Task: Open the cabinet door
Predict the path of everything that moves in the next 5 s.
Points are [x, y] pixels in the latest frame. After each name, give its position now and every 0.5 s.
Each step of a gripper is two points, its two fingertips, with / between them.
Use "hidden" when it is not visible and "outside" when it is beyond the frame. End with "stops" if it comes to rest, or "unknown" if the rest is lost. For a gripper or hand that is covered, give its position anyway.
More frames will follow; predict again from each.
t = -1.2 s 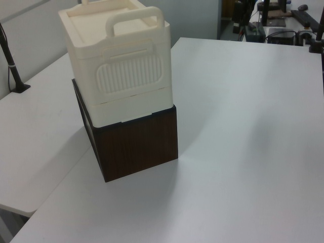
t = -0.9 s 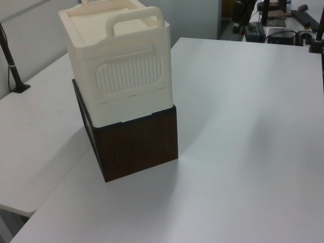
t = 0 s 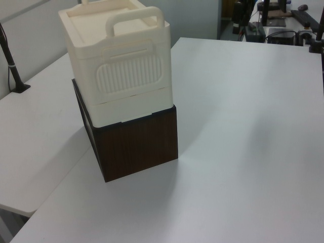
gripper: [245, 25]/[236, 33] [245, 25]/[236, 33] [243, 26]/[237, 34] [237, 23]/[238, 32] [219, 23]/[222, 30] [187, 36]/[189, 41] [177, 43]/[179, 49] [169, 48]/[170, 53] [169, 52]/[169, 53] [173, 52]/[174, 53] [192, 48]/[192, 49]

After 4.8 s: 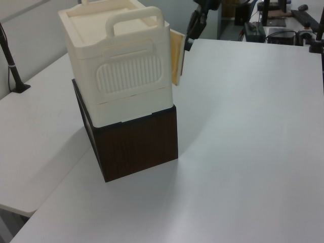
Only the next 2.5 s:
cream plastic cabinet door: [165, 50] [172, 42] [174, 32] [170, 28] [167, 26] [166, 25]
gripper: [184, 49]/[184, 50] [202, 45]/[201, 45] [216, 28]/[212, 31] [234, 4]/[225, 8] [246, 8]/[239, 14] [253, 14]/[247, 21]

